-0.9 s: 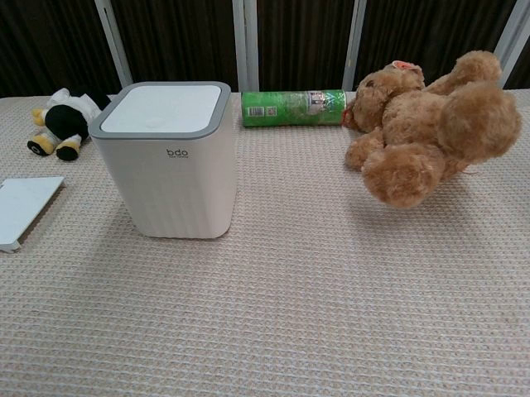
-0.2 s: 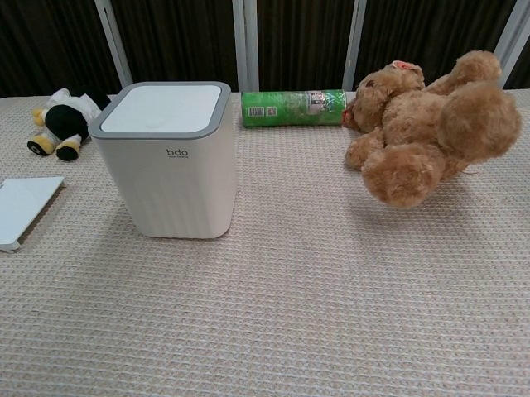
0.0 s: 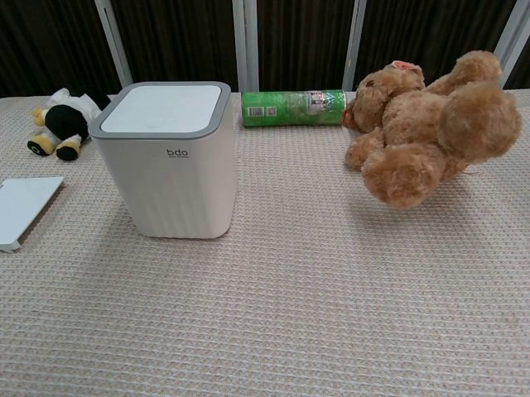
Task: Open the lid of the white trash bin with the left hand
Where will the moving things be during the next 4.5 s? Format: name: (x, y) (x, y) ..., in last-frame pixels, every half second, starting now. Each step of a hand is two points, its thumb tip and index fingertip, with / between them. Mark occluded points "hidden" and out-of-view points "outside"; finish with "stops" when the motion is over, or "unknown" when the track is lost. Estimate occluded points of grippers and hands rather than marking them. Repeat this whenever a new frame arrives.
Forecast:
white trash bin lid: (161, 108) (161, 108) (161, 108) (161, 108) (161, 108) (161, 108) (163, 109) (162, 98) (164, 76) (169, 60)
left robot hand: outside outside outside (12, 93)/(80, 74) (65, 104)/(121, 92) (90, 123)/(144, 110) (106, 135)/(158, 121) (103, 132)/(159, 101) outside outside

